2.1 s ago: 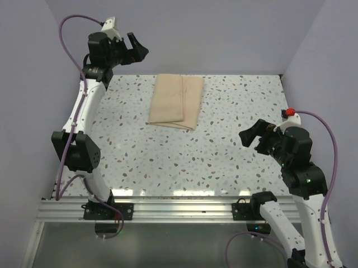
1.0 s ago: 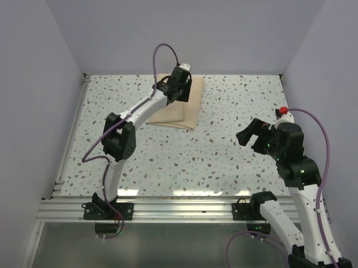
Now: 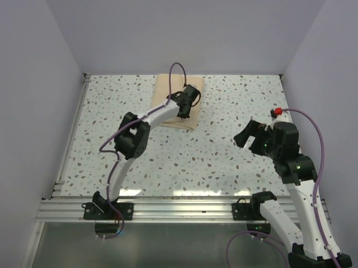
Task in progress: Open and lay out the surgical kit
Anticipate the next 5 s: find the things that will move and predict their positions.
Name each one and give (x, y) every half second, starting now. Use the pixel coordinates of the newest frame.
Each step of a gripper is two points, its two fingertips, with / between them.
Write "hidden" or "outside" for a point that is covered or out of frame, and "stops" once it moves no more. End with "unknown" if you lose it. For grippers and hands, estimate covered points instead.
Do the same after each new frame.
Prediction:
beige wrap cloth: (176, 102) (173, 101) (162, 100) (162, 101) (162, 101) (162, 101) (163, 102) (169, 103) (178, 104) stops
robot's left gripper: (181, 115)/(182, 116) (170, 102)/(170, 102) (103, 116)/(120, 110) (109, 123)/(124, 117) (113, 124)/(126, 118) (114, 124)/(126, 118) (115, 123)/(126, 118) (121, 124)/(133, 119) (128, 131)/(140, 126) (126, 129)/(139, 125) (128, 136)/(140, 132)
robot's right gripper: (235, 137)/(253, 143) (229, 125)/(247, 131) (191, 103)/(209, 107) (150, 106)/(167, 106) (151, 120)/(167, 117) (161, 117)/(163, 117) (171, 117)/(171, 117) (216, 118)/(228, 121) (225, 115)/(244, 120) (220, 81)/(228, 84) (228, 81)/(234, 84)

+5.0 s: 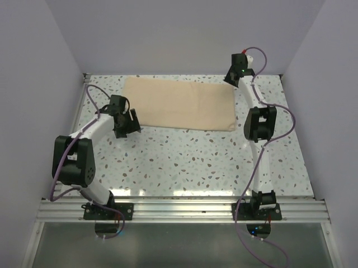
beige wrap cloth: (179, 104) (179, 104) (179, 104) (179, 104) (179, 104) (179, 104) (178, 104) (175, 105) (173, 112) stops
robot's left gripper: (127, 136)/(140, 131) (129, 134)/(142, 129) (129, 133)/(142, 129) (130, 133)/(142, 129) (130, 133)/(142, 129) (129, 130)/(142, 127) (127, 122)/(141, 118) (123, 119)/(140, 114) (121, 119)/(139, 115) (120, 125)/(137, 120) (119, 128)/(137, 123)
robot's right gripper: (228, 81)/(234, 84) (227, 87)/(234, 90) (230, 87)/(234, 89) (231, 87)/(234, 88) (232, 88)/(232, 88) (231, 87)/(231, 87) (222, 82)/(222, 82) (202, 108)/(202, 108) (188, 121)/(194, 121) (191, 114)/(199, 113) (188, 122)/(195, 121)

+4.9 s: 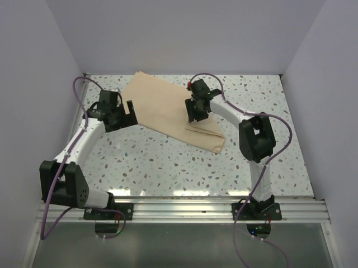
beige wrap cloth: (173, 112) (173, 112) (173, 112) (176, 112) (176, 112) (177, 112) (177, 112) (177, 112) (177, 112) (175, 113) (171, 126)
robot's left gripper: (119, 128)/(137, 123) (119, 129)/(137, 124) (119, 129)/(137, 124) (120, 129)/(137, 125) (119, 130)/(137, 126) (119, 130)/(137, 125) (119, 131)/(137, 126) (120, 131)/(137, 127) (120, 131)/(137, 127) (116, 105)/(134, 100) (116, 99)/(134, 93)
robot's right gripper: (190, 122)/(197, 120) (187, 123)/(190, 123) (198, 119)/(199, 119) (223, 106)/(239, 106) (225, 102)/(244, 104) (193, 111)/(209, 109) (187, 118)/(202, 114) (195, 126)/(200, 125) (199, 126)/(199, 126) (185, 128)/(185, 128) (209, 174)/(210, 174)

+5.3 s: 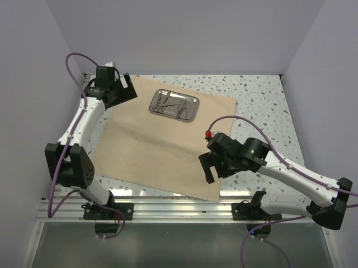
beige wrap cloth: (167, 138) (167, 138) (167, 138) (166, 138) (171, 135) (175, 133) stops
steel instrument tray: (174, 106) (174, 106) (174, 106) (174, 105) (172, 101) stops
slim steel tweezers: (179, 109) (179, 109) (179, 109) (179, 108) (177, 104) stops
slim steel tweezers: (182, 109) (182, 109) (182, 109) (182, 109) (181, 104) stops
robot's left gripper: (119, 102)/(136, 95) (111, 105)/(129, 98) (111, 113)/(128, 107) (111, 114)/(129, 108) (110, 116)/(128, 110) (110, 118)/(127, 112) (112, 115)/(130, 110) (136, 94)/(152, 89) (169, 95)/(180, 93) (173, 98)/(180, 98) (171, 100)/(177, 99)
robot's right gripper: (207, 179)/(227, 171) (215, 124)/(233, 130) (219, 97)/(234, 103) (230, 108)/(235, 109) (226, 96)/(226, 96) (220, 84)/(220, 84) (222, 82)/(235, 91) (227, 93)/(243, 102) (229, 126)/(248, 132) (231, 136)/(251, 141) (231, 140)/(251, 145)

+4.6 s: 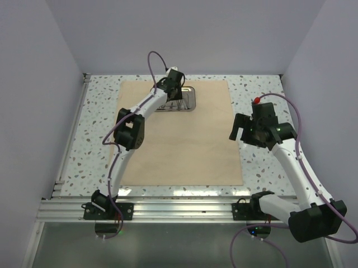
slim steel tweezers: (177, 101) (177, 101) (175, 102) (174, 102) (168, 113) (158, 134) (157, 133) (152, 147) (152, 155) stops
robot's left gripper: (173, 98)/(179, 97) (171, 100)/(176, 99) (171, 101)/(173, 101) (173, 101)/(173, 101) (168, 93)/(168, 93) (151, 142)/(151, 142) (139, 150)/(152, 149) (148, 140)/(152, 140) (140, 155)/(153, 155) (143, 155)/(152, 154) (154, 122)/(161, 122)
robot's right gripper: (231, 137)/(251, 142) (231, 141)/(251, 145) (231, 142)/(251, 146) (232, 144)/(252, 149) (232, 141)/(253, 146) (230, 140)/(249, 144) (228, 139)/(248, 143) (231, 139)/(250, 144) (217, 137)/(235, 140) (168, 133)/(182, 132) (175, 129)/(192, 129)

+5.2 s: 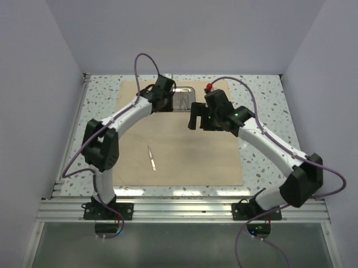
slim steel tweezers: (181, 101) (181, 101) (182, 101) (183, 102) (183, 102) (183, 102) (183, 102) (182, 102) (181, 102) (168, 107) (153, 114)
robot's left gripper: (165, 109)/(170, 109) (178, 100)/(183, 100) (172, 95)/(176, 95) (175, 95)/(179, 95) (176, 94)/(180, 94) (178, 95)/(181, 95) (180, 91)/(184, 90) (181, 98)/(184, 98) (181, 100)/(181, 100) (174, 96)/(174, 96) (147, 121)/(147, 121)
robot's right gripper: (189, 126)/(207, 127) (215, 142)/(235, 143) (215, 145)/(235, 145) (212, 144)/(232, 144) (213, 143)/(233, 142) (213, 144)/(233, 143) (213, 144)/(233, 143) (214, 145)/(233, 144) stops

